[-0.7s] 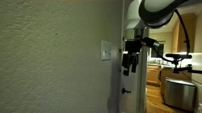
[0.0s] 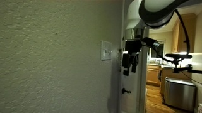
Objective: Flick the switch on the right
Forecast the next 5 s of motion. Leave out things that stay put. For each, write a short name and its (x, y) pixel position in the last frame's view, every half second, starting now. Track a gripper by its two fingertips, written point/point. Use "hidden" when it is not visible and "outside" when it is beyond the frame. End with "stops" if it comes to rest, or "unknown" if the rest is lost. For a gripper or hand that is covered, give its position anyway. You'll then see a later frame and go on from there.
gripper: (133, 72)/(126, 76) (133, 73)/(126, 76) (132, 68)/(125, 70) (124, 62)/(116, 63) (118, 59)/(112, 59) (115, 56)/(112, 56) (113, 56)/(109, 55) (110, 55)/(109, 55) (110, 55)/(110, 55) (113, 49)/(113, 49) (114, 49)/(113, 49)

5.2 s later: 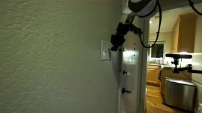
gripper: (115, 51)/(112, 51) (115, 52)/(109, 51) (114, 52)/(108, 51) (111, 53)/(109, 53) (110, 53)/(110, 53) (110, 52)/(110, 52) (110, 51)/(110, 51) (111, 51)/(110, 51) (121, 46)/(118, 46) (127, 57)/(122, 57) (135, 69)/(128, 70)

